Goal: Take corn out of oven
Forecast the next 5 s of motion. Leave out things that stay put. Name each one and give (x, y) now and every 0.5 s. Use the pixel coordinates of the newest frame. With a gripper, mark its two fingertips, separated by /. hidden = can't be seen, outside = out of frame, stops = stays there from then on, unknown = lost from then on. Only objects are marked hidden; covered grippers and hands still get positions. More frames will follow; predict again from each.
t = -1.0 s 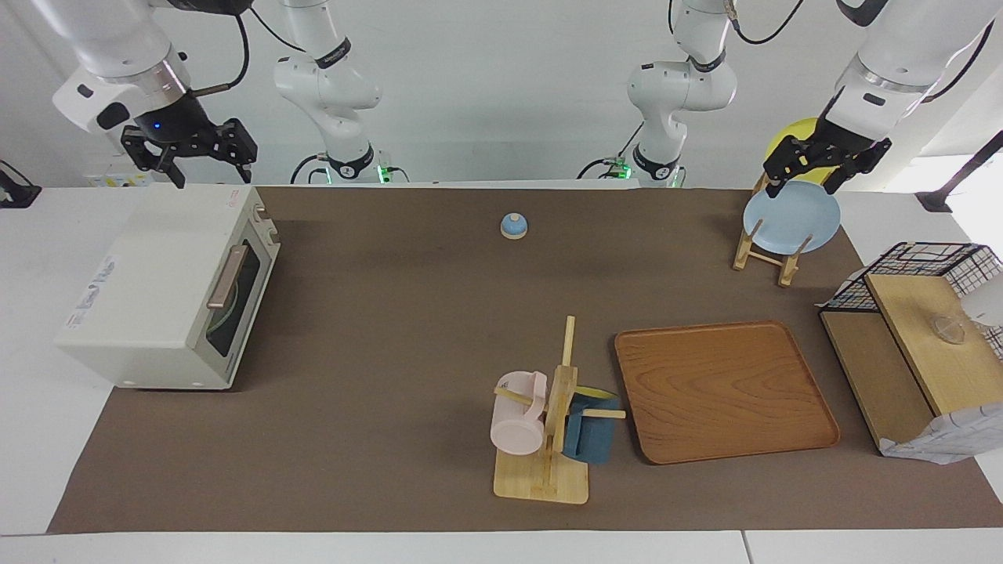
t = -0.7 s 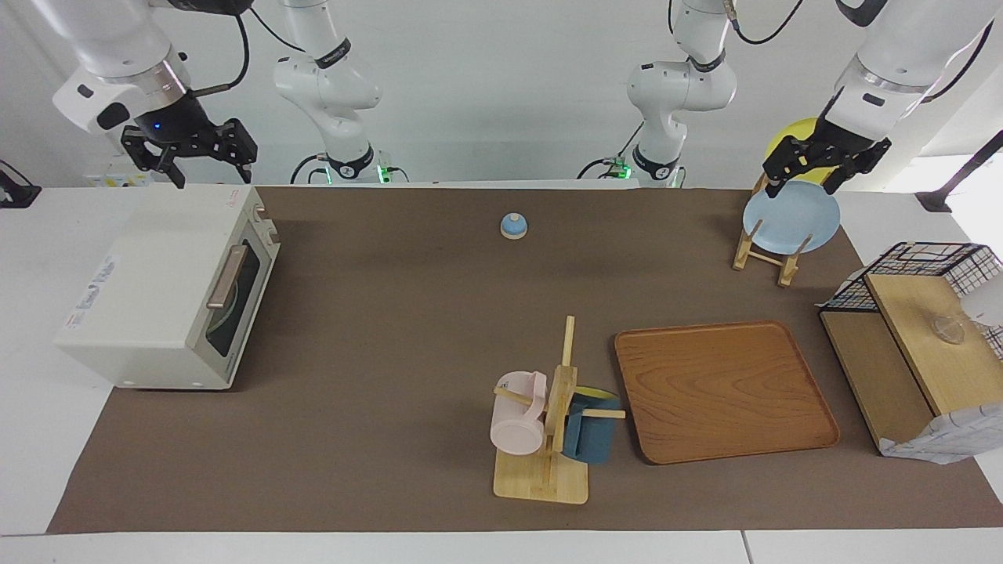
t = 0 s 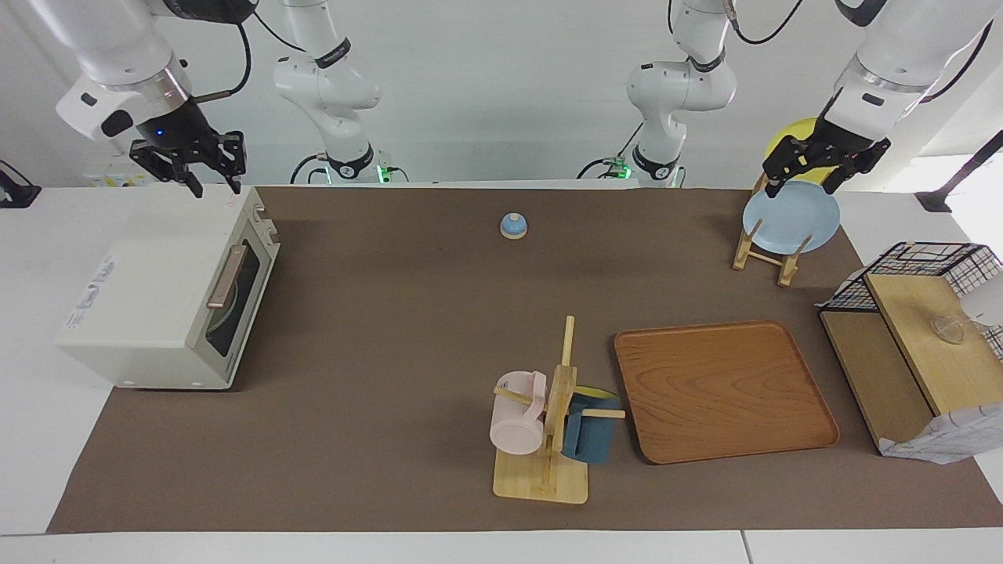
toaster oven door: (233, 301) (233, 301) (233, 301) (234, 301) (238, 301) (267, 310) (284, 318) stops
light green plate: hidden hidden hidden hidden hidden (223, 304) (226, 305) (226, 306) (230, 308) (235, 310) (263, 324)
yellow corn cob: hidden hidden hidden hidden hidden (227, 301) (230, 302) (233, 302) (237, 304) (241, 305) (268, 319)
left gripper: (199, 196)/(238, 191) (208, 238)/(218, 229) (212, 265)/(229, 256) (221, 279)/(237, 267) (232, 284)/(246, 273) (291, 324)/(303, 311) (327, 352)/(337, 338) (331, 342)/(340, 329) (304, 329)/(314, 318) (277, 318)/(286, 309) (307, 310)/(315, 302)

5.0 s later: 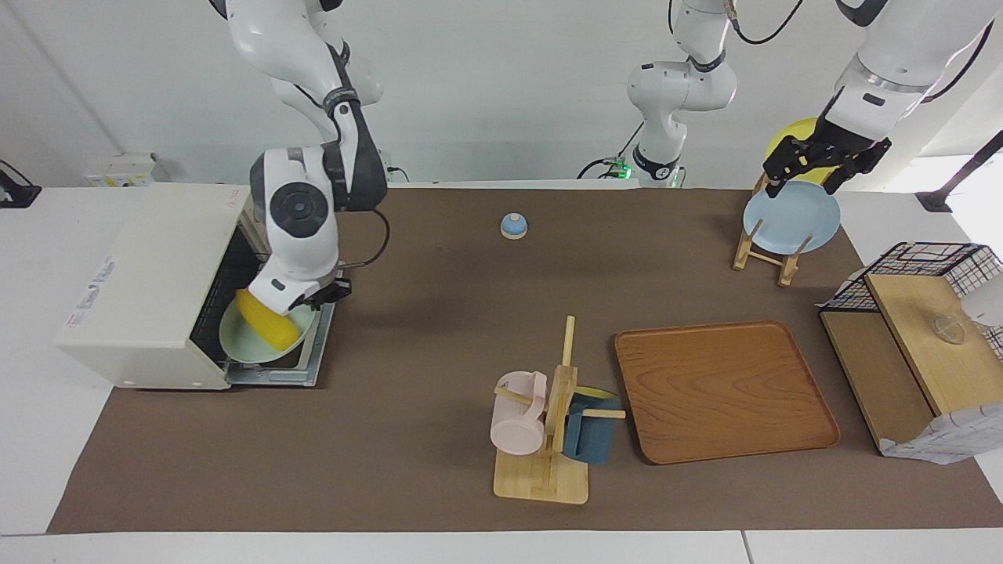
toaster oven door: (287, 321) (287, 321) (287, 321) (287, 321) (287, 321) (287, 321) (285, 320) (262, 307) (242, 301) (233, 301) (233, 301)
light green plate: (263, 324) (423, 289) (527, 309) (527, 318) stops
yellow corn cob: (268, 320) (426, 287) (528, 307) (531, 316) (531, 316) (531, 316) (538, 317) (617, 328) (694, 365) (727, 392) (727, 392)
left gripper: (307, 310)/(315, 302) (468, 284)/(476, 278) (566, 304)/(574, 298) (502, 315)/(520, 315) (380, 323)/(397, 323) (355, 328)/(370, 321) (329, 331)/(342, 318) (291, 316)/(302, 303) (248, 294)/(261, 283) (210, 249)/(245, 240) (185, 195)/(247, 187)
right gripper: (771, 196)/(829, 193) (771, 194)/(829, 191) (774, 194)/(832, 191) (727, 219)/(781, 214) (627, 273)/(674, 263) (572, 303)/(609, 296) (528, 331)/(556, 327) (609, 343)/(637, 337) (684, 377)/(714, 370) (751, 344)/(795, 336) (790, 250)/(846, 244)

